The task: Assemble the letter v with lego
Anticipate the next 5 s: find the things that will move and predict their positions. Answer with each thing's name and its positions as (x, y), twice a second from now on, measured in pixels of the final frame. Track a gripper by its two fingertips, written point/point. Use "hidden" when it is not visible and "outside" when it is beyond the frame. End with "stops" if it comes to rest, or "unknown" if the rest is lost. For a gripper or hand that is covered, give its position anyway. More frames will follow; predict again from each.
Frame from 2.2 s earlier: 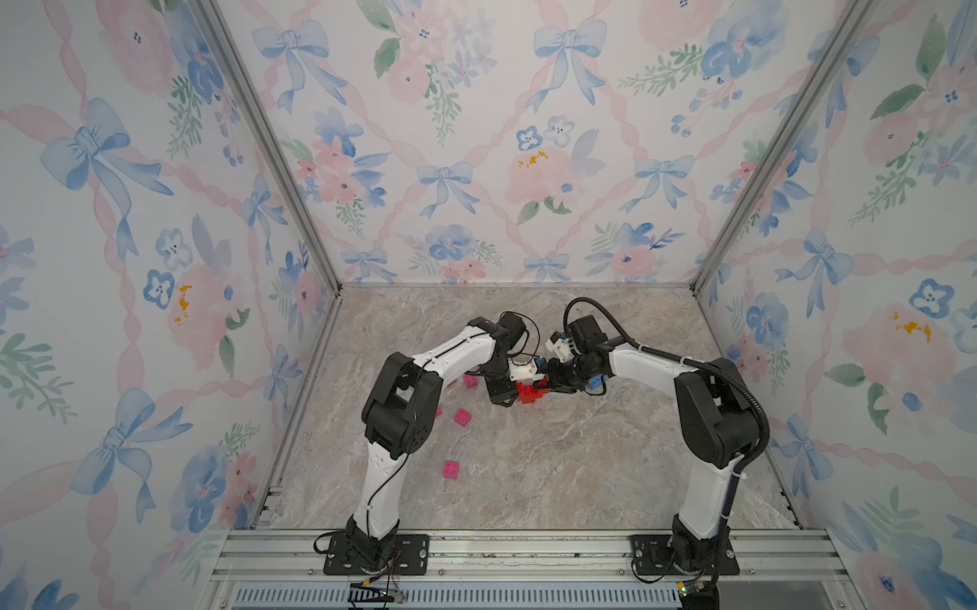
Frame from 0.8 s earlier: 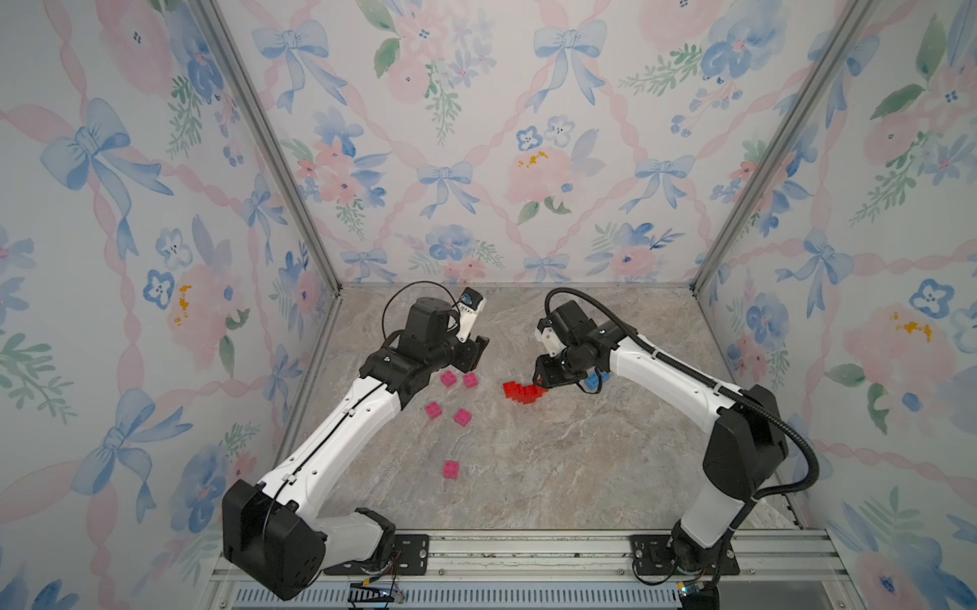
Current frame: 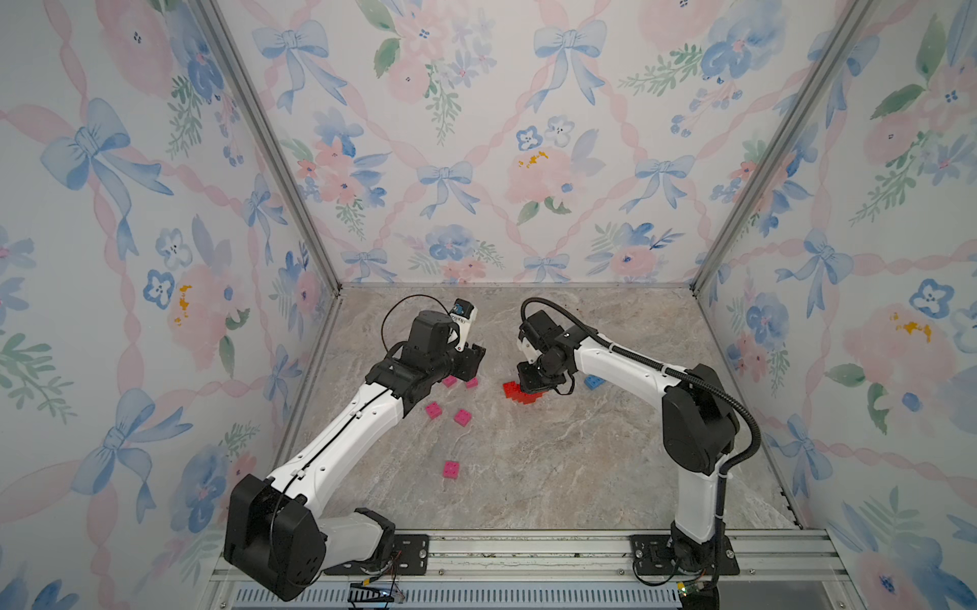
robot's right gripper: (521, 388)/(531, 386) (520, 388)/(529, 386) (520, 387)/(529, 386) (520, 386)/(528, 385) (520, 386)/(528, 385) (520, 388)/(528, 387) (531, 359)/(544, 350) (543, 376)/(542, 357) (537, 388)/(532, 371) (536, 395)/(532, 379) (534, 396)/(531, 384)

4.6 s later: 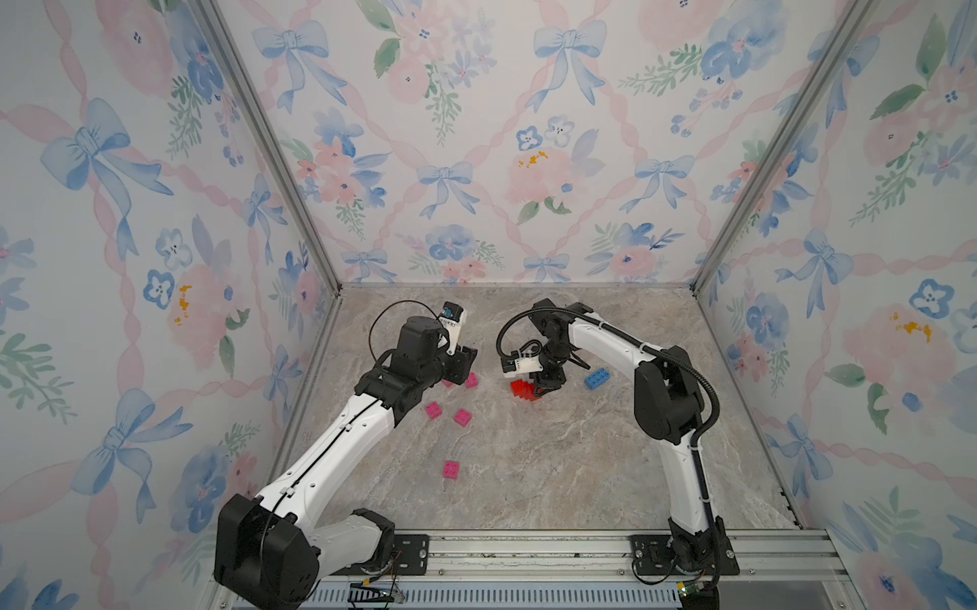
red V-shaped lego assembly: (531, 387) (531, 387) (539, 395) (544, 400) (544, 400) (545, 400) (544, 398) (545, 396) (548, 383) (551, 374) (551, 374)
robot's left gripper: (457, 345)/(476, 352) (454, 345)/(474, 352) (454, 345)/(473, 352) (456, 347)/(475, 354) (456, 349)/(475, 355) (446, 346)/(468, 351) (433, 352)/(456, 353) (433, 353)/(456, 354) (434, 354)/(457, 355) (444, 362)/(468, 363) (461, 365)/(486, 362)
robot's right gripper: (536, 396)/(532, 379) (534, 395)/(532, 385) (538, 401)/(536, 392) (547, 408)/(544, 400) (546, 403)/(542, 390) (545, 379)/(568, 365) (539, 416)/(564, 415) (541, 416)/(558, 416) (542, 405)/(553, 405) (538, 393)/(563, 389) (577, 398)/(604, 399)

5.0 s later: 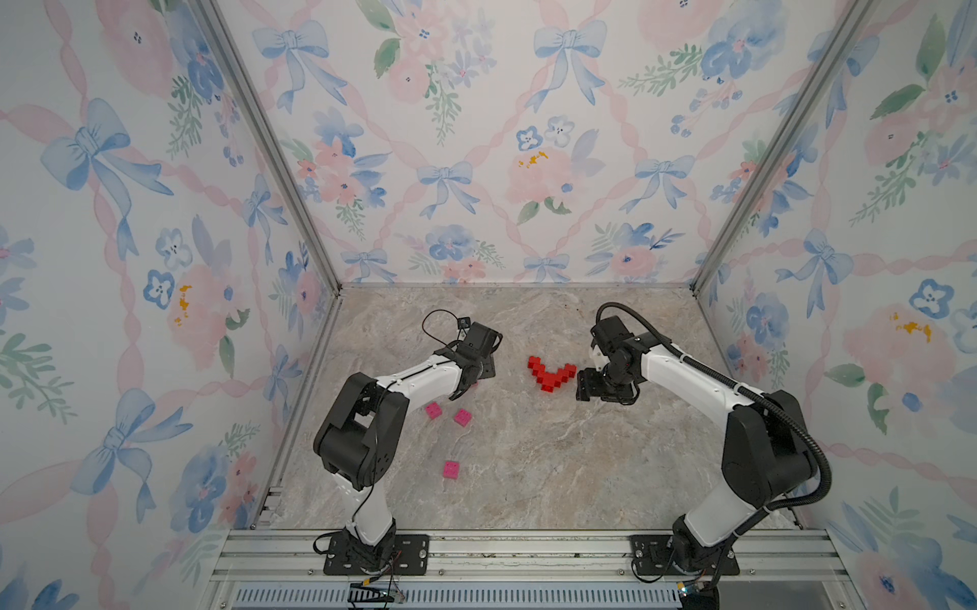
blue lego brick: hidden hidden (597, 378) hidden hidden (605, 389) hidden hidden hidden (550, 432) (546, 415)
pink lego brick: (470, 380) hidden hidden hidden (548, 430) (548, 430) hidden hidden hidden (548, 435) (545, 418)
robot's left gripper: (461, 366)/(485, 362) (463, 378)/(483, 373) (480, 382)/(491, 380) (538, 422)/(550, 422) (535, 416)/(559, 416) (447, 334)/(471, 331) (430, 355)/(454, 354) stops
robot's right gripper: (578, 397)/(606, 399) (591, 388)/(620, 390) (589, 383)/(619, 374) (586, 386)/(610, 376) (587, 383)/(605, 375) (560, 413)/(585, 411) (543, 429)/(568, 433) (538, 425)/(563, 430) (535, 424)/(560, 429) (540, 428)/(565, 432) (535, 414)/(559, 415)

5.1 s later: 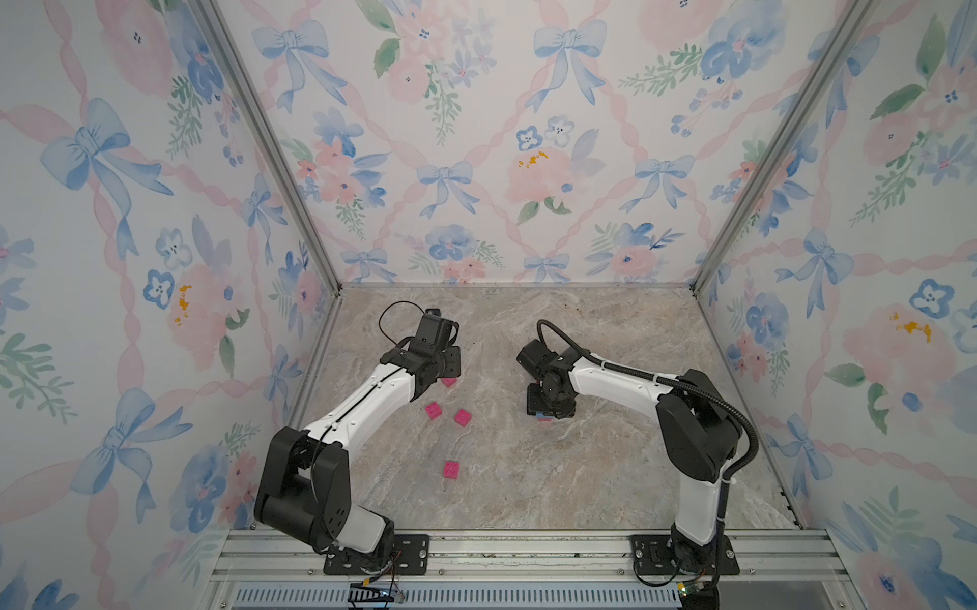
pink lego brick: (449, 378) hidden hidden (452, 381) hidden hidden (556, 464) stops
robot's left gripper: (429, 360)/(455, 359) (433, 374)/(458, 370) (434, 380)/(458, 376) (442, 376)/(456, 374) (451, 386)/(462, 385) (529, 443)/(542, 443) (542, 452)/(573, 455) (440, 407)/(471, 398) (410, 419)/(441, 409) (425, 410)/(442, 405) (410, 415)/(421, 410)
robot's right gripper: (534, 410)/(558, 412) (527, 400)/(561, 398) (556, 401)/(591, 399) (565, 408)/(600, 406) (580, 407)/(616, 408) (597, 420)/(631, 423) (602, 419)/(637, 422) (568, 433)/(600, 423) (507, 442)/(531, 422) (484, 437)/(504, 420) (459, 425)/(477, 409)

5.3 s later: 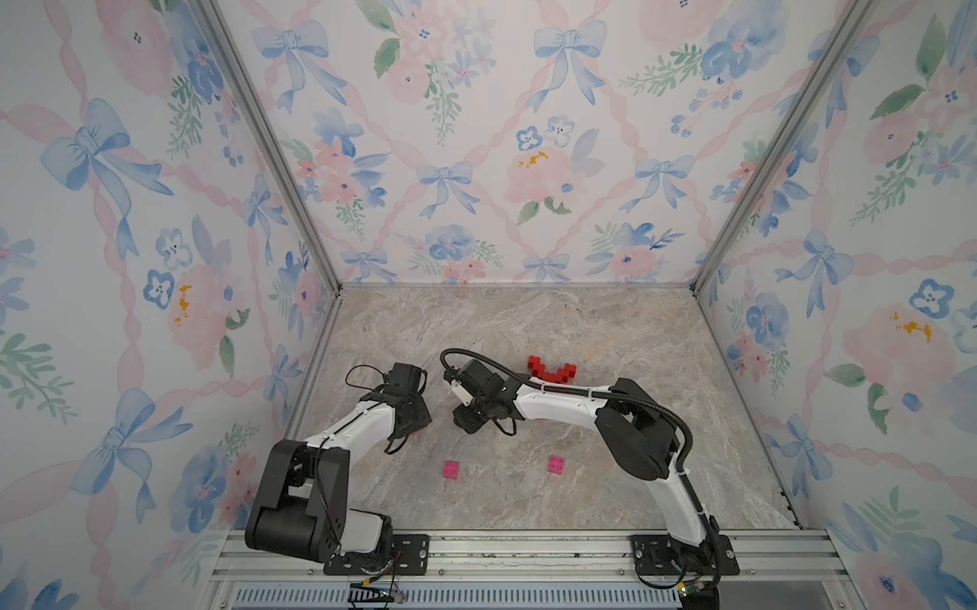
pink lego brick: hidden hidden hidden (605, 453) (605, 451) (605, 451) (605, 452) (606, 453) (597, 457) (570, 461) (566, 462)
pink lego brick: (450, 470) (450, 470) (450, 470) (450, 470) (450, 470) hidden hidden (498, 457) stops
robot's left gripper: (408, 424)/(419, 419) (442, 429)/(454, 427) (512, 441)/(524, 442) (506, 437)/(539, 441) (435, 452)/(473, 457) (441, 470)/(460, 472) (481, 459)/(493, 461) (488, 452)/(515, 456) (470, 385)/(500, 386) (448, 360)/(478, 363) (449, 366)/(478, 369)
robot's right gripper: (455, 422)/(467, 412) (481, 410)/(490, 404) (593, 429)/(605, 430) (596, 445)/(612, 446) (591, 442)/(616, 444) (594, 440)/(619, 443) (598, 441)/(619, 445) (599, 449)/(616, 453) (591, 454)/(603, 456) (561, 456)/(573, 459) (558, 461)/(570, 463)

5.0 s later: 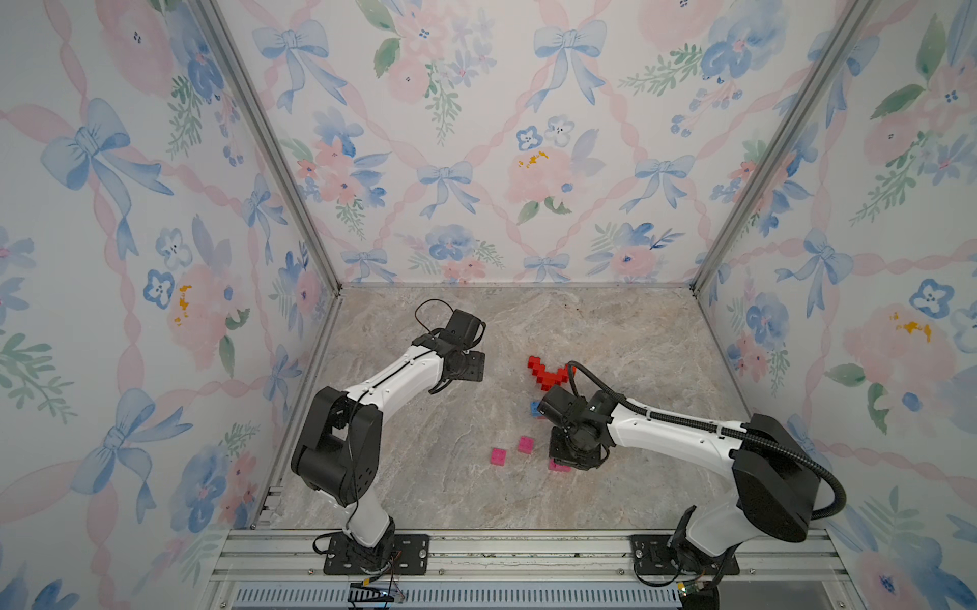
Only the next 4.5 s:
robot's left gripper: (449, 366)/(478, 369) (467, 378)/(490, 378) (478, 393)/(499, 390) (492, 398)/(511, 395) (498, 398)/(516, 394) (502, 401)/(520, 397) (509, 408)/(528, 402) (524, 422)/(538, 414) (531, 418)/(542, 410) (533, 416)/(542, 411)
robot's right gripper: (558, 461)/(570, 463) (562, 458)/(574, 461) (561, 457)/(573, 456) (563, 456)/(575, 456) (566, 457)/(577, 456) (568, 457)/(579, 456) (559, 454)/(587, 451) (576, 429)/(598, 428) (581, 432)/(598, 429) (569, 433)/(577, 431)

